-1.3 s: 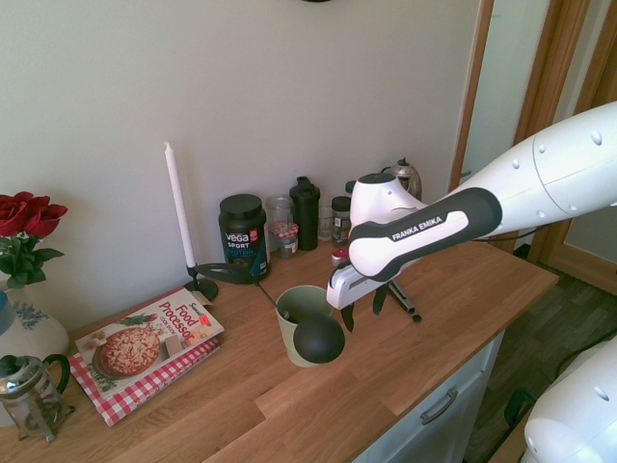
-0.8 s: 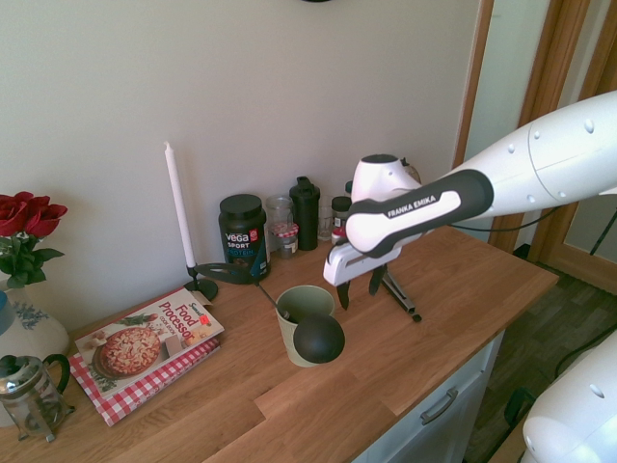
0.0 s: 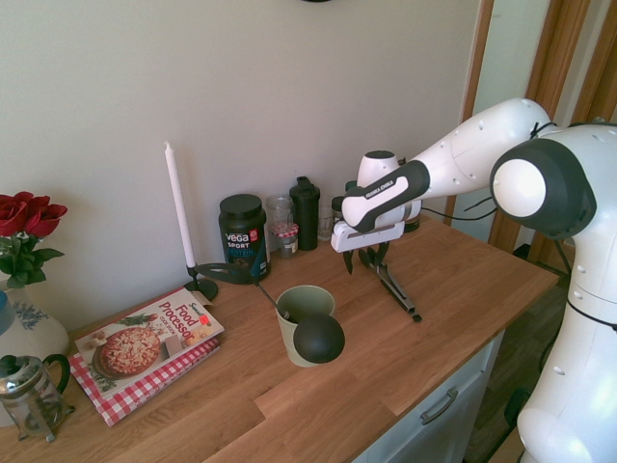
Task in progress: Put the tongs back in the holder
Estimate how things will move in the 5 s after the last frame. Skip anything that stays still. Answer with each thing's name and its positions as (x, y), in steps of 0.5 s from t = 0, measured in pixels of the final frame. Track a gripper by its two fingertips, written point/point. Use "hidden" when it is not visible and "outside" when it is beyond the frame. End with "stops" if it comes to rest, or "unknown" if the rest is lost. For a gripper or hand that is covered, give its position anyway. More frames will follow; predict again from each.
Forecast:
metal tongs with black tips: (388, 283) (388, 283) (388, 283) (383, 284) (376, 283) (361, 255) (343, 219) (323, 240) (303, 261) (300, 278) (296, 279)
robot gripper: (350, 274)/(377, 267) (352, 276)/(376, 269) (354, 278)/(375, 271) (358, 278)/(369, 273) (358, 272)/(362, 271) (347, 235)/(351, 234) (334, 197)/(337, 196) (312, 218)/(316, 217) (290, 239)/(294, 237) (286, 257)/(290, 255) (285, 269)/(290, 267)

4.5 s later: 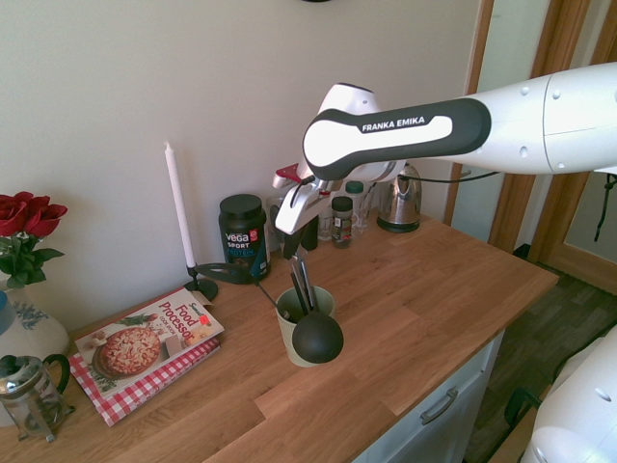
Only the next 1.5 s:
metal tongs with black tips: (300, 279) (296, 279) (286, 277) (286, 277)
robot gripper: (286, 258)/(290, 257) (285, 270)/(290, 267) (283, 270)/(292, 258) (312, 224)/(323, 215)

